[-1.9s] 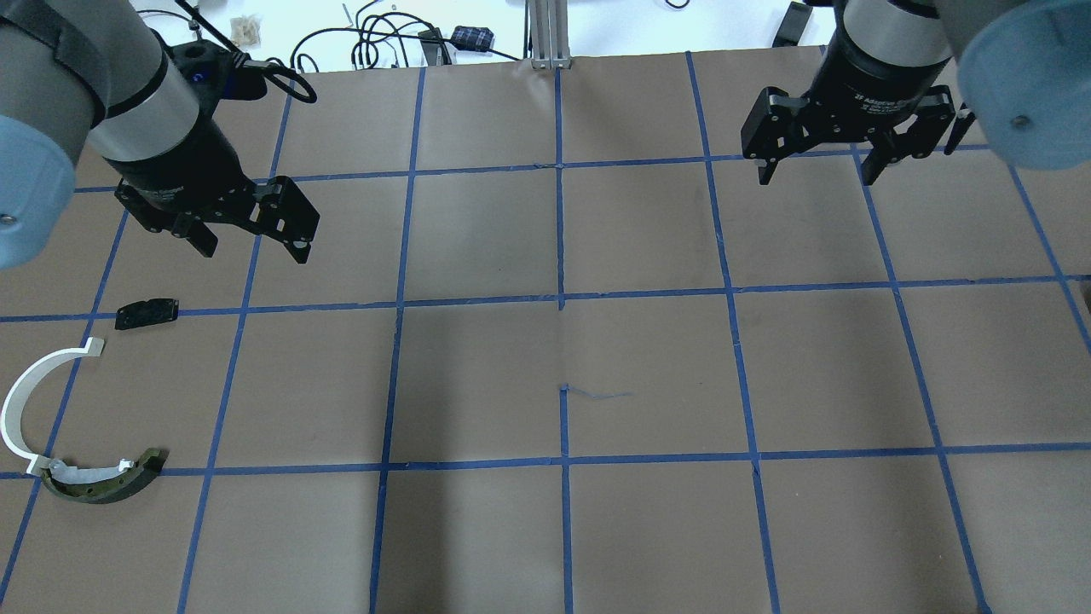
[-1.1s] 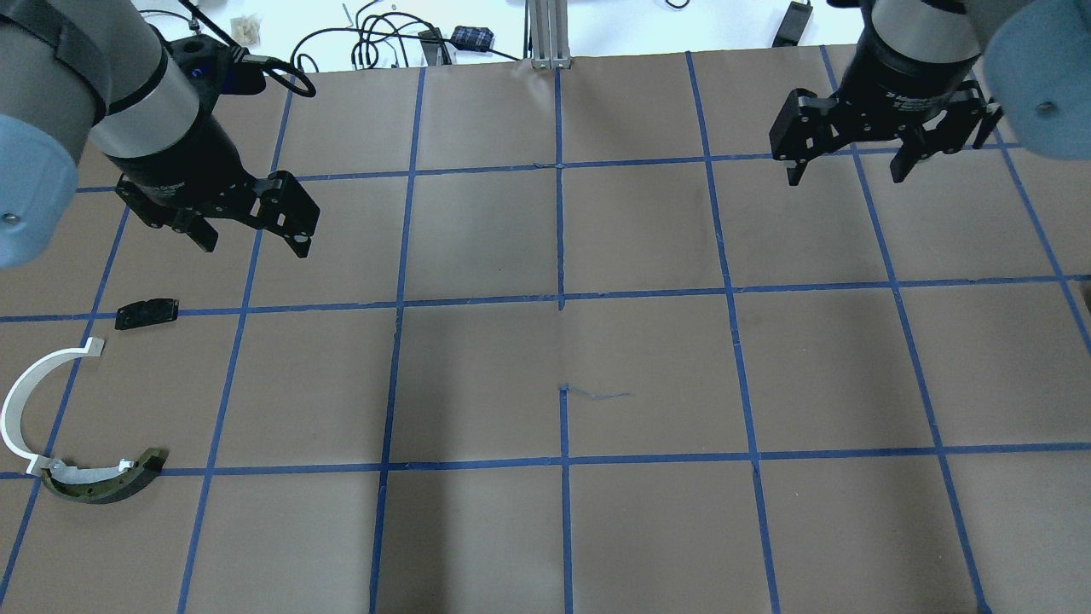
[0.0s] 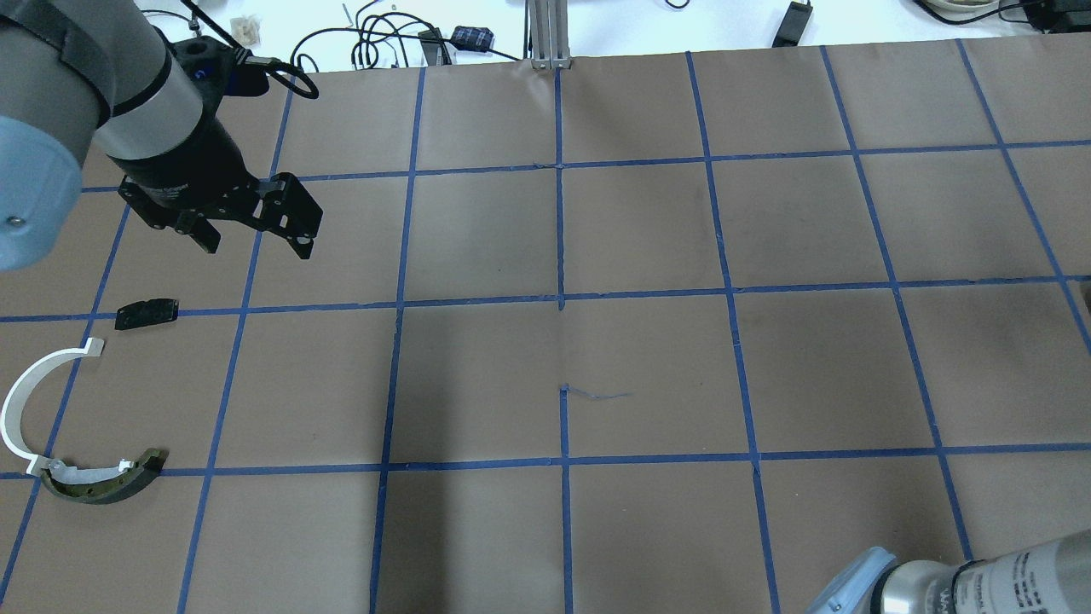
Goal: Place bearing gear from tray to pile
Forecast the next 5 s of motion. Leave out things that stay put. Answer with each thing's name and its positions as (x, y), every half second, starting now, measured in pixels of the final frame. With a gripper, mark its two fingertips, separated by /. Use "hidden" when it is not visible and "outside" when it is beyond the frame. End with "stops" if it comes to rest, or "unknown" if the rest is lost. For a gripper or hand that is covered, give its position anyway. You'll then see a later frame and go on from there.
robot's right gripper: outside outside outside outside outside outside outside outside outside outside (1012, 221)/(1043, 216)

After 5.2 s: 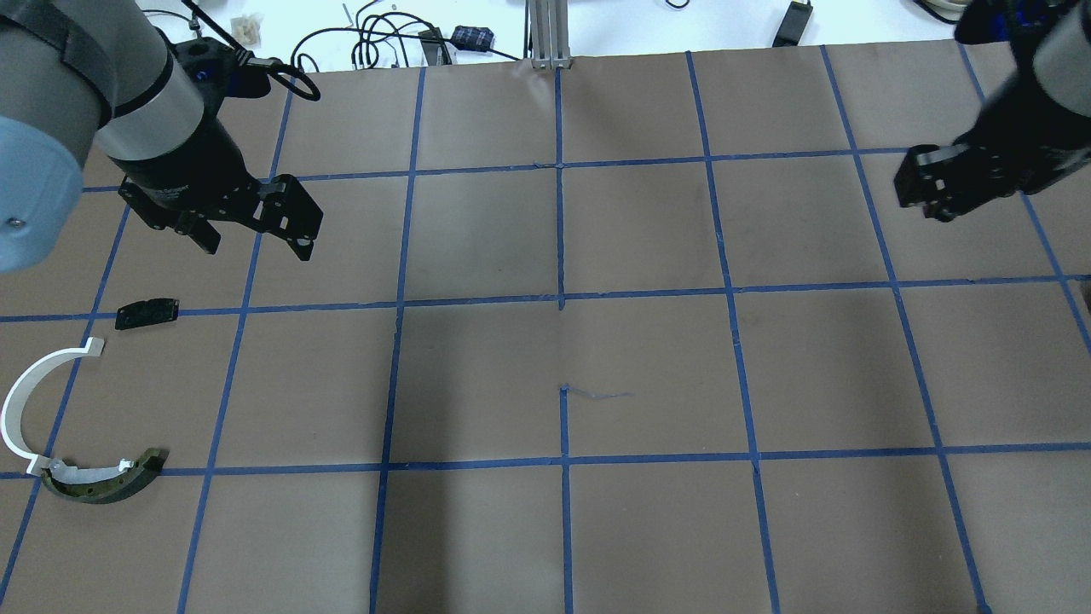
small black bearing gear: (939, 211) (782, 205) hidden (559, 297) (560, 297) (561, 297) (562, 297) (563, 297) (563, 297) (563, 297) (476, 286)
robot's left gripper: (220, 247)/(305, 253) (221, 247)/(306, 253) (221, 247)/(306, 253) (220, 246)/(305, 253) (241, 248)/(322, 253) (373, 227)/(443, 233) (486, 253)/(546, 263) (523, 274)/(578, 288) (531, 281)/(584, 295) (550, 291)/(575, 297) (537, 262)/(552, 265)
robot's right gripper: (920, 209)/(952, 206) (650, 217)/(676, 220) (543, 256)/(566, 258) (532, 249)/(575, 251) (691, 151)/(771, 136) (1033, 137)/outside outside outside outside outside outside

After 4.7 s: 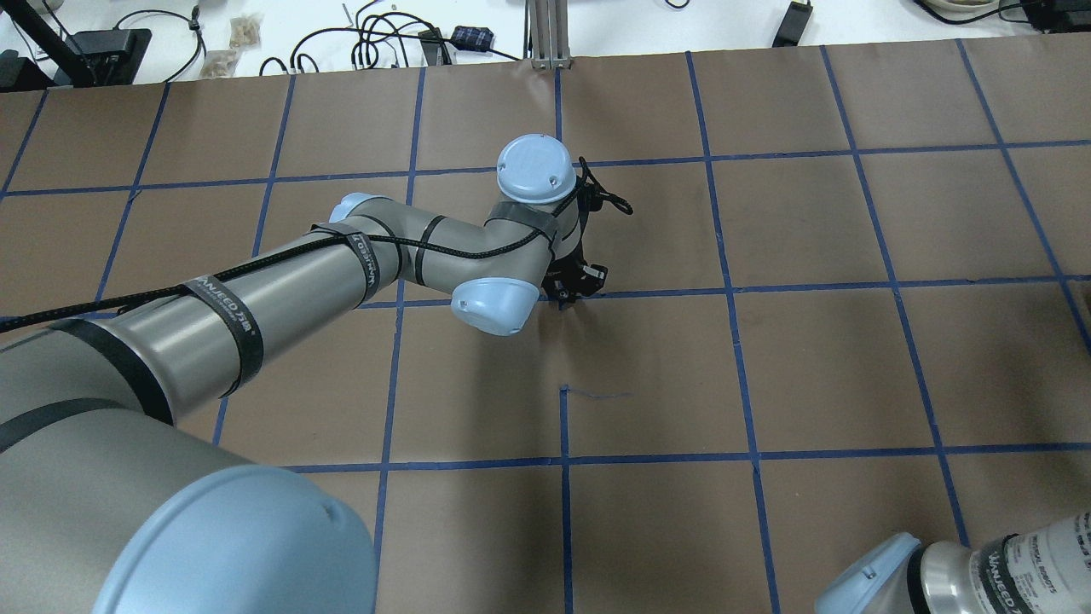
small black bearing gear: (563, 297) (432, 280) (302, 263) (188, 267) (121, 329) (80, 372) (90, 377) (100, 382) stops
small black bearing gear: hidden hidden hidden hidden hidden hidden hidden (675, 234) (640, 240) (590, 258) (577, 299)
robot's left gripper: (555, 291)/(570, 294) (502, 236)/(518, 239) (341, 211)/(356, 214) (167, 265)/(182, 268) (67, 350)/(80, 352) (83, 380)/(95, 381) (95, 378)/(107, 378) (93, 383)/(115, 384) (74, 362)/(114, 364) (88, 307)/(138, 311) (154, 273)/(205, 282)
robot's right gripper: outside outside outside outside outside outside (1030, 202)/(1052, 194) (744, 214)/(766, 212) (622, 248)/(642, 247) (582, 248)/(601, 248) (571, 250)/(595, 250)

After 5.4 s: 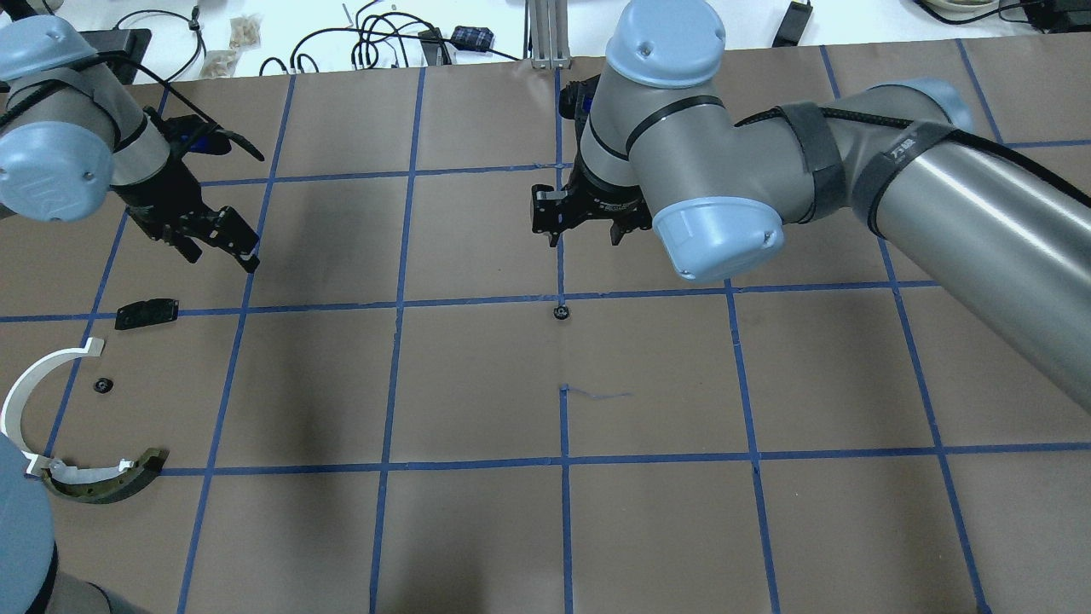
small black bearing gear: (561, 312) (561, 312) (561, 312) (561, 312) (561, 312) (561, 312) (561, 312) (560, 310) (509, 281) (358, 242) (216, 273)
robot's left gripper: (200, 258)/(254, 267) (317, 239)/(376, 247) (421, 247)/(479, 254) (495, 261)/(552, 271) (528, 289)/(584, 303) (534, 298)/(587, 312) (538, 303)/(584, 315) (552, 308)/(570, 312) (518, 278)/(533, 281) (352, 239)/(367, 238) (195, 273)/(211, 273)
robot's right gripper: (559, 244)/(614, 242) (601, 207)/(667, 201) (720, 177)/(793, 165) (759, 185)/(837, 175) (756, 160)/(846, 157) (756, 166)/(848, 167) stops

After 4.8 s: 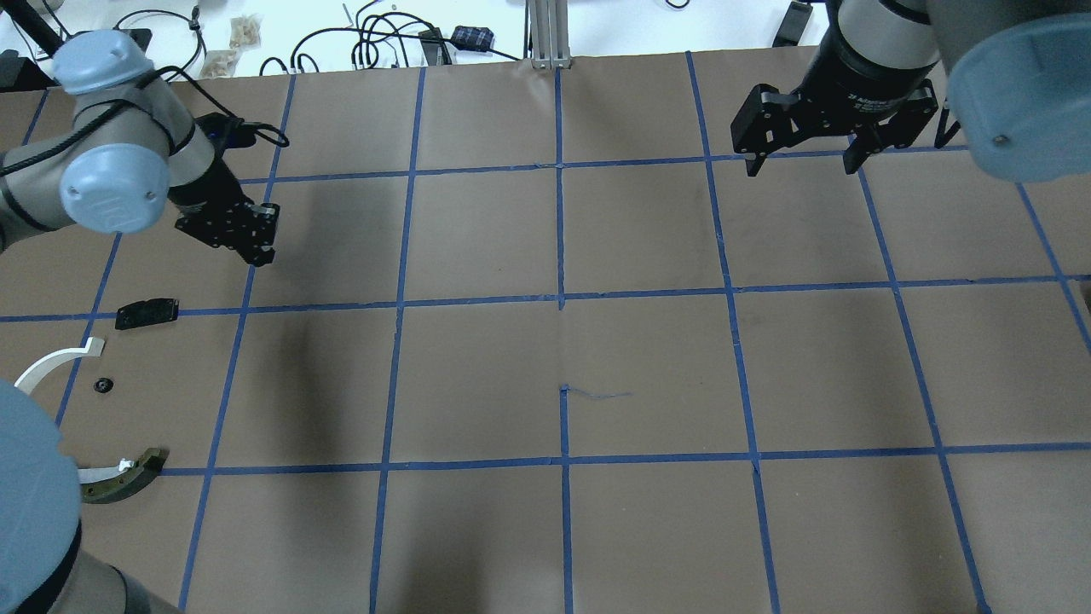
small black bearing gear: (259, 258) (150, 296) (98, 349) (94, 368) (97, 377) stops
robot's left gripper: (254, 258)/(270, 257) (121, 307)/(136, 308) (82, 356)/(96, 356) (95, 372)/(108, 372) (99, 376)/(113, 376) (101, 377)/(116, 376) (86, 374)/(125, 372) (81, 373)/(128, 370) (69, 332)/(127, 331) (108, 241)/(174, 242) (160, 198)/(240, 200)

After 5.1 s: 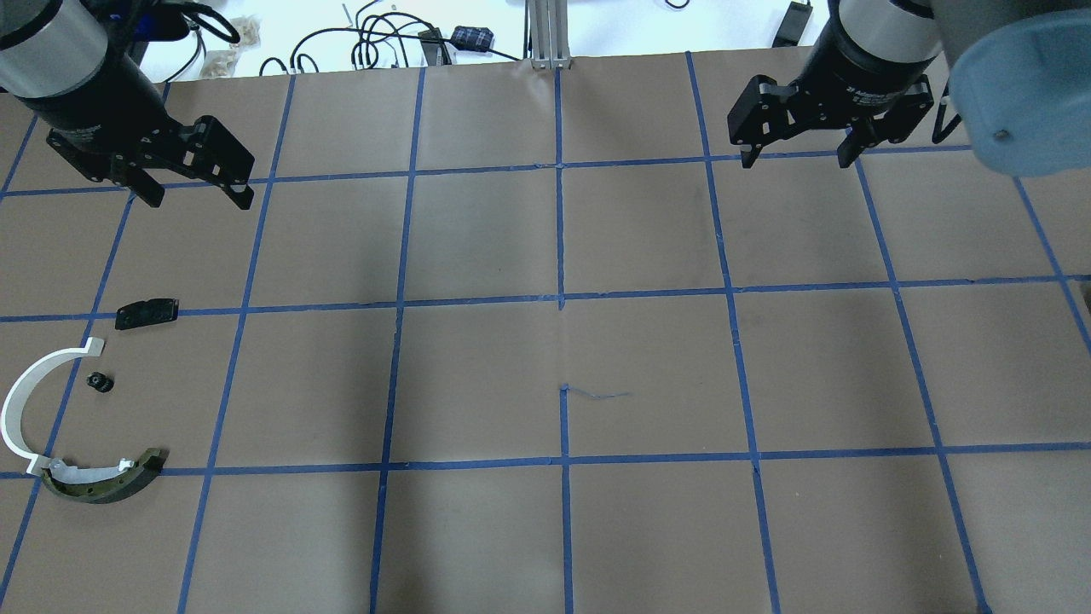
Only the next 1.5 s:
robot's left gripper: (165, 200)/(247, 202) (223, 227)/(306, 227) (245, 237)/(329, 239) (230, 236)/(314, 237)

